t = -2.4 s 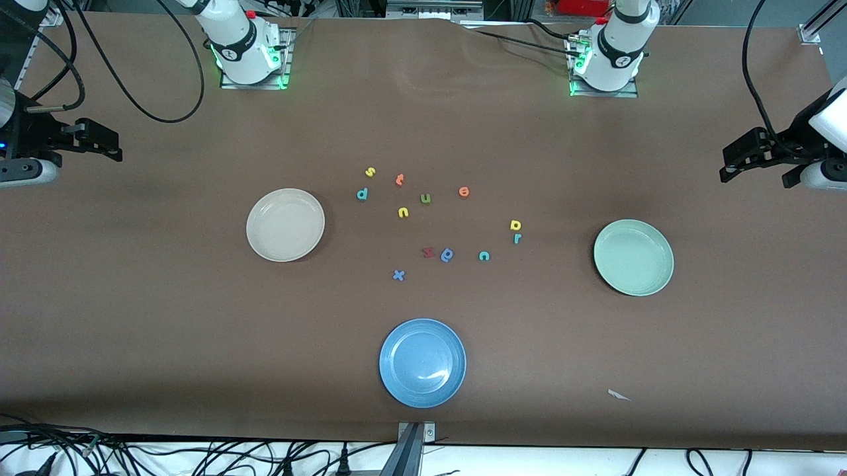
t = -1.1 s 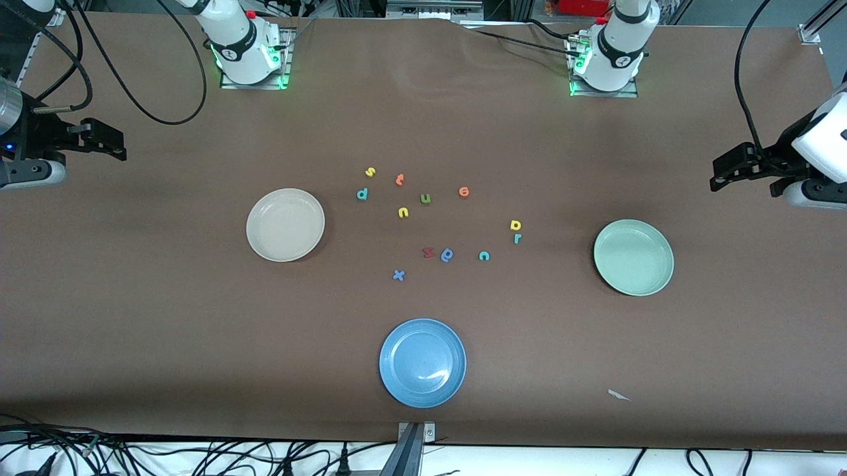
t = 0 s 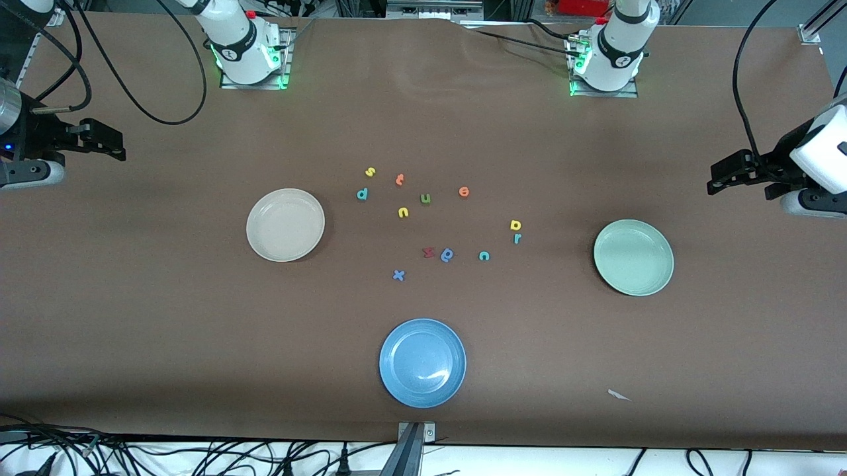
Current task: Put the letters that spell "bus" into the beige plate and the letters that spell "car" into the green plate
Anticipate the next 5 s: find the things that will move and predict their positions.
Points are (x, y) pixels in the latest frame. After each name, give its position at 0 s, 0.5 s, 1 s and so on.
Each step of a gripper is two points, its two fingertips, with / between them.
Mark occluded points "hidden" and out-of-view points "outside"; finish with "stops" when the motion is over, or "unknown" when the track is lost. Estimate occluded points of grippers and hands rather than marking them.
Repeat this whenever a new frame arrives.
robot's left gripper: (711, 189)/(764, 193) (706, 189)/(759, 194) (704, 189)/(757, 194) (704, 190)/(756, 194) (704, 191)/(756, 195) (705, 191)/(757, 195) (700, 201)/(750, 205) (692, 205)/(741, 209) (648, 209)/(693, 213) (579, 221)/(621, 221) (530, 220)/(566, 218)
robot's right gripper: (67, 162)/(122, 156) (67, 162)/(122, 156) (66, 162)/(122, 156) (67, 162)/(122, 156) (68, 162)/(123, 156) (68, 162)/(123, 156) (68, 162)/(123, 156) (67, 162)/(121, 156) (82, 156)/(134, 149) (90, 160)/(142, 152) (154, 177)/(203, 175)

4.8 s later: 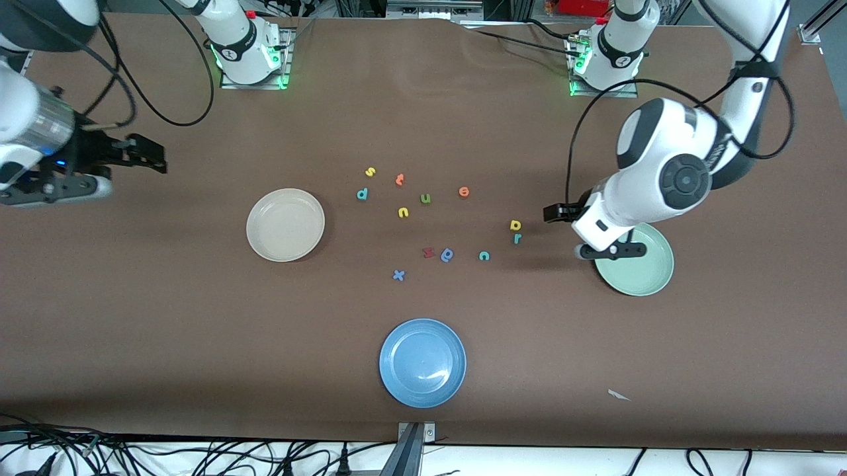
robot's left gripper: (549, 218)/(588, 217) (517, 223)/(547, 220) (509, 230)/(534, 227) (501, 225)/(525, 222) (503, 225)/(524, 221) (506, 225)/(522, 222) (509, 225)/(519, 223) (514, 230)/(525, 228) (577, 238)/(588, 237) (632, 247)/(643, 247) (621, 254)/(649, 255)
robot's right gripper: (113, 175)/(164, 168) (200, 181)/(246, 182) (270, 174)/(312, 179) (296, 173)/(337, 179) (297, 173)/(338, 180) (298, 174)/(339, 181) (298, 174)/(339, 181) (300, 177)/(340, 183) (333, 199)/(371, 203) (345, 199)/(379, 200) (341, 198)/(374, 198)

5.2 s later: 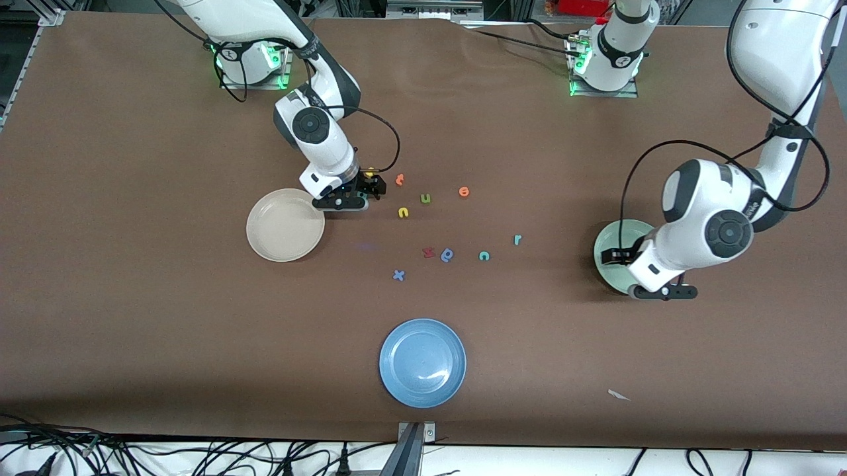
robot's left gripper: (608, 260)/(640, 260) (549, 251)/(578, 248) (514, 244)/(539, 240) (506, 236)/(528, 233) (504, 236)/(525, 233) (503, 237)/(523, 234) (505, 237)/(521, 235) (506, 238)/(522, 236) (508, 239)/(521, 237) (511, 239)/(518, 238) (515, 244)/(522, 243)
robot's right gripper: (345, 198)/(377, 198) (346, 196)/(378, 196) (350, 194)/(378, 193) (357, 195)/(370, 195) (360, 195)/(369, 195) (316, 197)/(326, 195) (287, 201)/(299, 199) (277, 203)/(308, 197) (317, 190)/(349, 188) (359, 172)/(389, 173) (357, 164)/(386, 164)

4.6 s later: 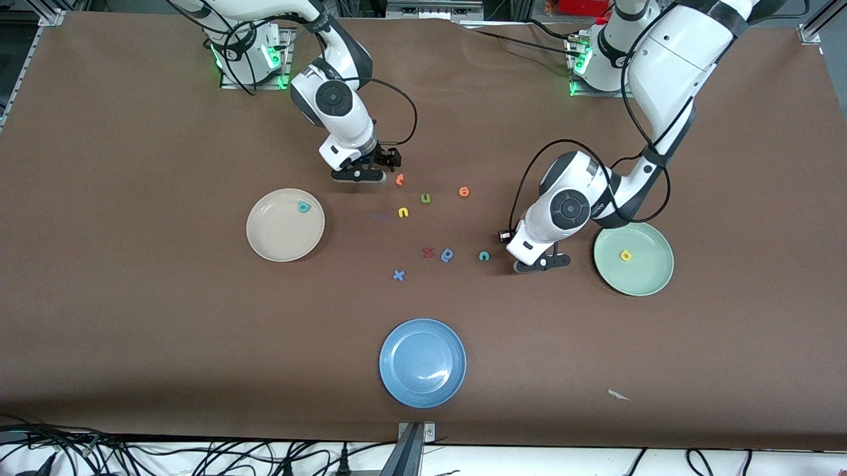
yellow letter s: hidden hidden (371, 172) hidden hidden hidden (370, 204) (369, 213) (369, 213) hidden hidden
robot's left gripper: (511, 239)/(518, 238) (519, 246)/(526, 245) (571, 251)/(578, 250) (616, 251)/(622, 251) (601, 251)/(630, 251) (546, 251)/(578, 246) (505, 260)/(532, 249) (474, 257)/(497, 247) (473, 259)/(495, 249) stops
robot's right gripper: (361, 169)/(391, 170) (357, 164)/(386, 164) (356, 166)/(385, 165) (354, 172)/(382, 169) (356, 172)/(380, 170) (362, 172)/(379, 170) (369, 172)/(377, 171) (370, 175)/(377, 174) (359, 203)/(387, 201) (354, 217)/(382, 214) (355, 214)/(383, 212)

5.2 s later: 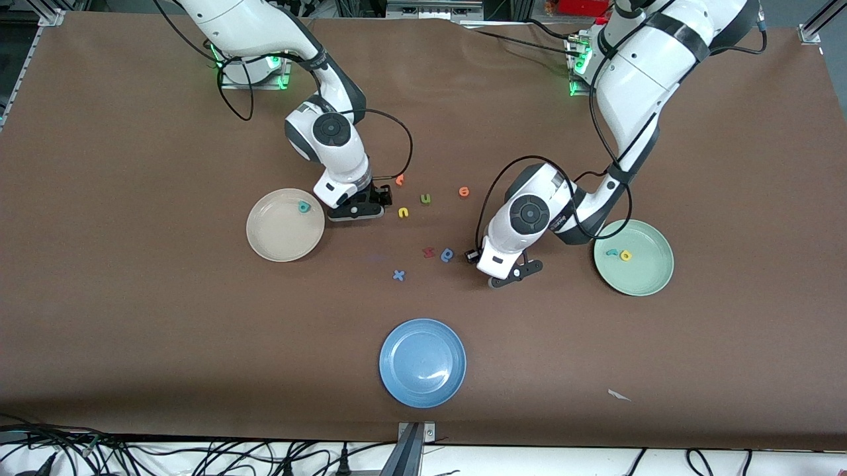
robot's left gripper: (476, 258)/(490, 252) (478, 258)/(487, 254) (497, 261)/(506, 257) (560, 253)/(571, 251) (624, 252)/(635, 252) (640, 251)/(651, 251) (623, 256)/(654, 255) (569, 257)/(603, 250) (523, 257)/(555, 247) (572, 267)/(607, 260) (652, 243)/(699, 240)
robot's right gripper: (354, 213)/(382, 210) (356, 212)/(381, 210) (357, 213)/(377, 211) (356, 214)/(375, 213) (358, 214)/(374, 213) (364, 214)/(372, 213) (363, 214)/(371, 214) (322, 219)/(331, 219) (290, 229)/(300, 228) (288, 225)/(321, 224) (356, 209)/(387, 211)

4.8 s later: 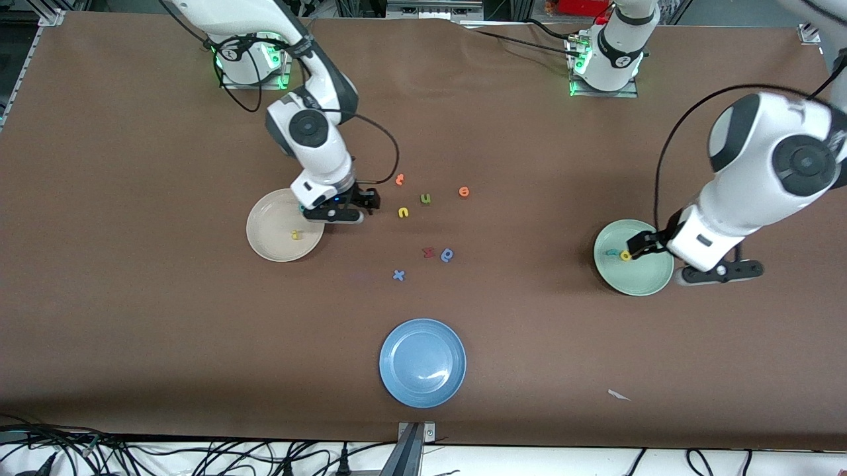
robot's left gripper: (632, 254)/(675, 250) (687, 219)/(740, 218) (712, 206)/(765, 206) (698, 208)/(751, 209) (680, 212)/(731, 213) (679, 223)/(730, 222) stops
robot's right gripper: (336, 212)/(368, 213) (385, 207)/(415, 211) (391, 207)/(420, 209) (394, 209)/(424, 207) (391, 217)/(420, 213) (387, 220)/(415, 216) (389, 220)/(414, 217) (392, 220)/(411, 217) (394, 219)/(410, 217) (397, 219)/(406, 218) (390, 221)/(399, 220)

